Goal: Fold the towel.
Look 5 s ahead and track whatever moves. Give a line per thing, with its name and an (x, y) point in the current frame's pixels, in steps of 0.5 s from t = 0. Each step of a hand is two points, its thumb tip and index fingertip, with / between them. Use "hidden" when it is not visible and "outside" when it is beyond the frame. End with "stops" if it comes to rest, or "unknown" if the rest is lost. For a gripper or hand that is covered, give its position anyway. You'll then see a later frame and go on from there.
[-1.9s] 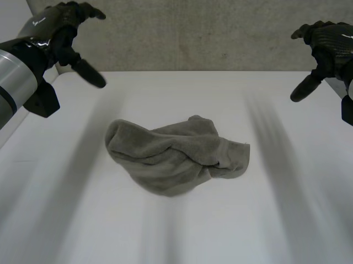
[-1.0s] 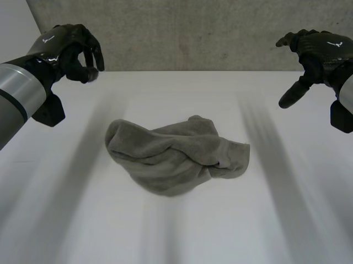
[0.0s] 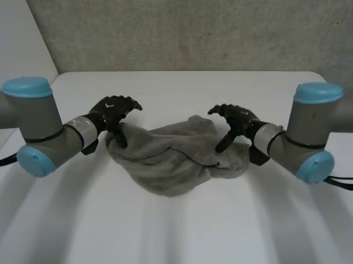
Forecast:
gray towel: (175, 153) (175, 153) (176, 154) (167, 106) (158, 73) (170, 134) (177, 134) (180, 133) (178, 137) (177, 139) (175, 137)
left hand: (125, 146)/(141, 109) (122, 134)/(131, 121) (121, 142)/(131, 129) (120, 146)/(131, 134) outside (116, 161)/(126, 148) (112, 161)/(121, 148) (105, 156)/(113, 143) (89, 145)/(95, 133) (80, 135)/(85, 124) (78, 126)/(84, 116)
right hand: (218, 151)/(208, 113) (214, 145)/(210, 129) (222, 147)/(213, 133) (226, 148)/(216, 135) outside (249, 149)/(238, 135) (263, 146)/(251, 133) (272, 141)/(261, 129) (274, 159)/(259, 145) (272, 166)/(256, 151) (269, 153)/(258, 140)

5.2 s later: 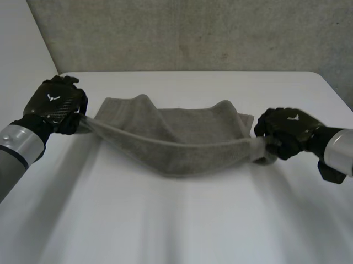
gray towel: (174, 136) (169, 103) (170, 82) (194, 109) (199, 145) (198, 152) (197, 150) stops
left hand: (77, 122)/(83, 113) (70, 87)/(77, 76) (63, 66)/(70, 53) (55, 100)/(64, 87) (87, 114)/(95, 104) (92, 116)/(102, 97) (90, 116)/(100, 84) (87, 121)/(99, 80) (86, 149)/(99, 111) (78, 154)/(89, 120) (80, 151)/(86, 135)
right hand: (269, 148)/(258, 135) (271, 115)/(260, 99) (281, 88)/(270, 71) (322, 89)/(314, 76) (310, 130)/(299, 116) (302, 143)/(289, 119) (299, 147)/(285, 110) (295, 156)/(280, 110) (290, 186)/(271, 142) (288, 192)/(270, 151) (288, 180)/(276, 161)

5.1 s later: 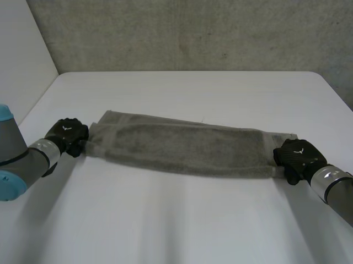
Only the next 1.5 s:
gray towel: (195, 148) (195, 156) (201, 162) (201, 162)
left hand: (81, 150)/(86, 139) (74, 159)/(81, 147) (79, 177)/(93, 151) (93, 161)/(108, 139)
right hand: (288, 177)/(277, 163) (298, 178)/(286, 166) (308, 193)/(283, 164) (306, 191)/(276, 149)

